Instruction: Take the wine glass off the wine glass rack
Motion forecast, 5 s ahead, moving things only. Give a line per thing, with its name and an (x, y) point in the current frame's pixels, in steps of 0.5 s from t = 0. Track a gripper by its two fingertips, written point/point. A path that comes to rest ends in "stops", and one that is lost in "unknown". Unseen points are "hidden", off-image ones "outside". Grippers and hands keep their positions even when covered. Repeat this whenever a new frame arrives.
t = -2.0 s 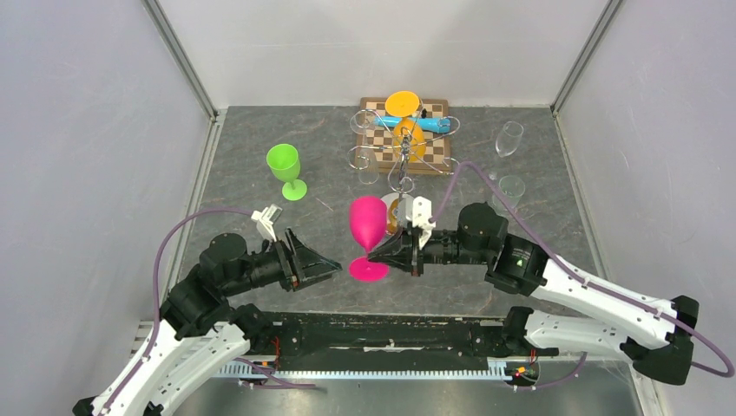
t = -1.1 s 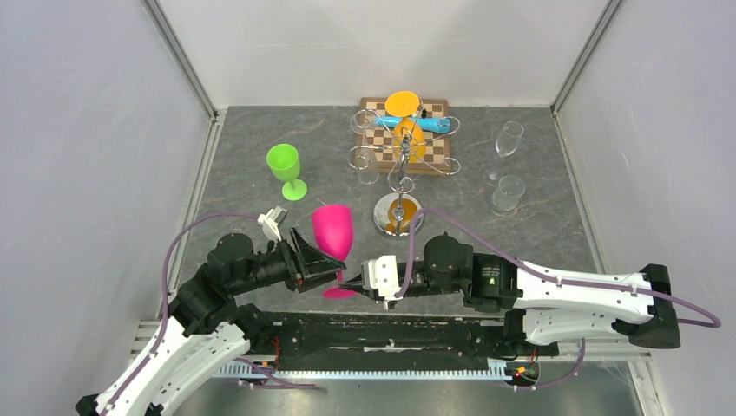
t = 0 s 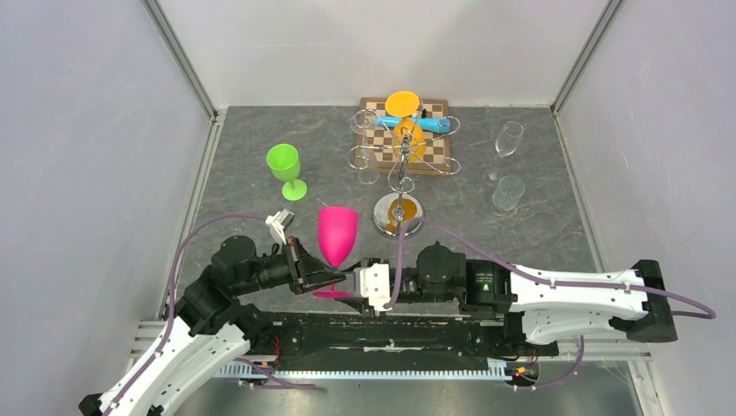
pink wine glass: (336, 247) (329, 278) (322, 302) (321, 310) (319, 313) (317, 314) (320, 312) (332, 305) (377, 269) (438, 242) (479, 234)
robot's left gripper: (344, 274)/(344, 274) (329, 306)/(329, 306) (316, 331)/(316, 331) (313, 338)/(313, 338) (311, 341)/(311, 341) (310, 341)/(310, 341) (309, 342)/(309, 342) (306, 324)/(311, 341) (308, 302)/(318, 318) (316, 281)/(328, 296) (320, 270)/(331, 286)
robot's right gripper: (335, 296)/(334, 273) (349, 286)/(352, 254) (352, 263)/(358, 234) (356, 287)/(354, 259) (354, 304)/(349, 285) (347, 316)/(342, 305) (341, 310)/(341, 310) (351, 308)/(351, 307) (396, 278)/(396, 277) (450, 246)/(450, 245) (481, 230)/(481, 230)

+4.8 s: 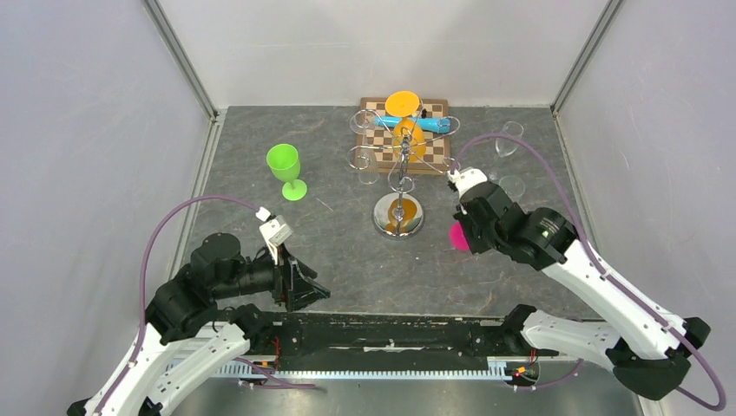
pink wine glass: (471, 233) (491, 234) (499, 233) stops
robot's left gripper: (319, 275)/(330, 290) (323, 267)/(333, 284) (322, 265)/(334, 281) (322, 265)/(334, 281) (324, 264)/(336, 280) (325, 263)/(338, 277) stops
robot's right gripper: (470, 235)/(471, 235) (485, 231)/(486, 231) (489, 229)/(489, 229) (484, 221)/(500, 217) (487, 167)/(513, 162) (443, 143)/(467, 135) (406, 140)/(427, 129) (401, 138)/(416, 130) (401, 136)/(407, 133) (403, 136)/(406, 134) (395, 143)/(398, 141)

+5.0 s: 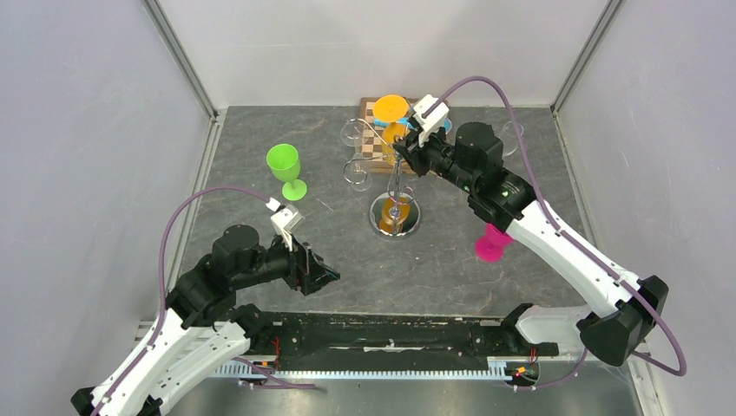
clear wine glass: (359, 163) (360, 170) (349, 180) (344, 180) (346, 176) (348, 176) (348, 176) (348, 176) (348, 176) (345, 178) (340, 178)
orange wine glass: (394, 130) (385, 131) (367, 135) (361, 133) (366, 131) stops
robot's left gripper: (325, 260)/(339, 273) (321, 254)/(336, 267) (320, 246)/(335, 259) (307, 230)/(324, 239) (307, 222)/(325, 230) (314, 203)/(333, 207) (325, 179)/(345, 177) (324, 161)/(341, 152) (336, 152)/(346, 142) (340, 150)/(346, 143) (341, 145)/(343, 143)
robot's right gripper: (396, 143)/(398, 140) (397, 140)/(400, 137) (384, 140)/(385, 137) (383, 139)/(384, 136) (384, 131)/(390, 118) (399, 124)/(416, 97) (423, 123)/(448, 98) (439, 158)/(463, 135) (446, 166)/(469, 143) stops

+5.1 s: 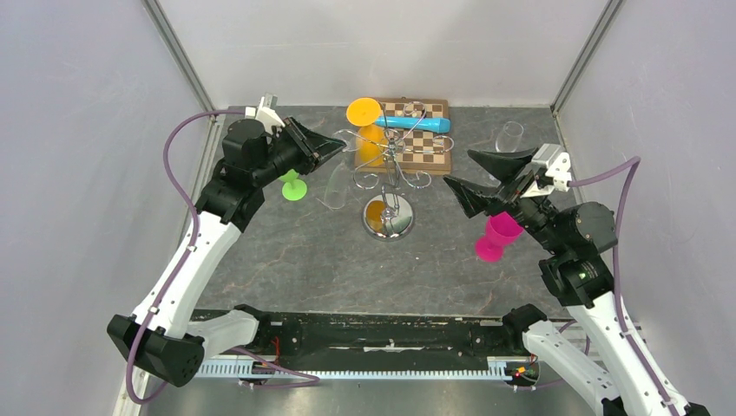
clear wine glass: (339, 178) (337, 166) (328, 160) (339, 158) (344, 156) (349, 165) (345, 185) (341, 205) (354, 252) (368, 263) (377, 265)
robot's left gripper: (342, 144)/(343, 143) (340, 143)/(340, 143) (329, 141)/(329, 141) (336, 135)/(336, 135) (341, 132)/(341, 132) (343, 143)/(343, 143) (335, 163)/(335, 163) (330, 203)/(330, 203) (342, 249)/(342, 249) (363, 270)/(363, 270) (381, 284)/(381, 284)
robot's right gripper: (446, 173)/(468, 149) (445, 174)/(467, 151) (446, 174)/(467, 151) (445, 175)/(467, 152) (444, 176)/(466, 152) (440, 175)/(462, 152) (434, 180)/(456, 155) (431, 202)/(450, 179) (426, 232)/(441, 216) (420, 258)/(431, 249) (406, 274)/(415, 265)

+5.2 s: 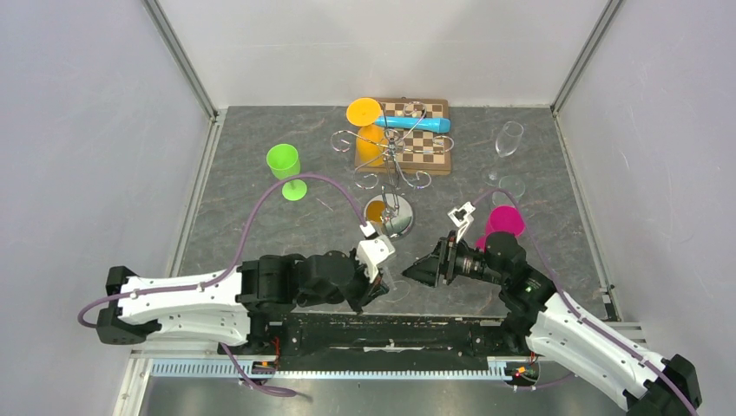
clear wine glass: (381, 263) (386, 246) (381, 245) (368, 244) (377, 250) (384, 247) (390, 241) (392, 237) (387, 239) (377, 240) (372, 239)
robot's left gripper: (388, 288)/(388, 288) (395, 293)/(395, 293) (399, 301)/(399, 301) (396, 304)/(396, 305) (383, 296)/(394, 317) (368, 269)/(380, 285) (357, 244)/(368, 251) (342, 229)/(349, 226) (343, 229)/(346, 224) (343, 233)/(346, 228) (343, 236)/(345, 234)
robot's right gripper: (403, 272)/(413, 265) (392, 278)/(402, 270) (384, 284)/(388, 280) (381, 280)/(381, 280) (392, 282)/(393, 282) (407, 278)/(408, 277) (414, 264)/(414, 263) (423, 253)/(423, 252) (417, 252)/(417, 251) (408, 252)/(408, 251) (403, 250)/(403, 249)

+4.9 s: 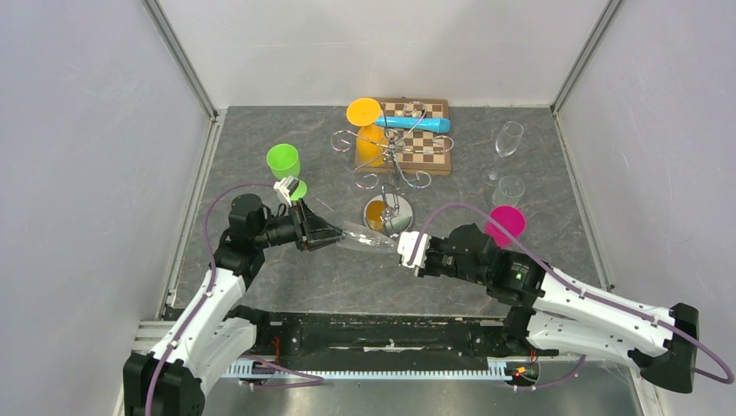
clear wine glass: (373, 239) (370, 240) (365, 244) (338, 237) (295, 224) (269, 213) (269, 206) stops
robot's left gripper: (343, 236)/(345, 233) (344, 237)/(344, 237) (338, 242)/(338, 242) (314, 234)/(314, 234) (274, 224)/(274, 224) (258, 205)/(258, 205) (266, 196)/(266, 196) (262, 191)/(262, 191) (258, 191)/(261, 190) (251, 191)/(264, 188) (253, 177)/(268, 172)
robot's right gripper: (403, 250)/(403, 249) (402, 249)/(403, 248) (400, 251)/(406, 234) (408, 249)/(419, 224) (407, 249)/(427, 220) (402, 254)/(425, 223) (400, 264)/(421, 232) (398, 274)/(417, 241) (398, 274)/(417, 240) (401, 267)/(422, 234) (405, 249)/(433, 221)

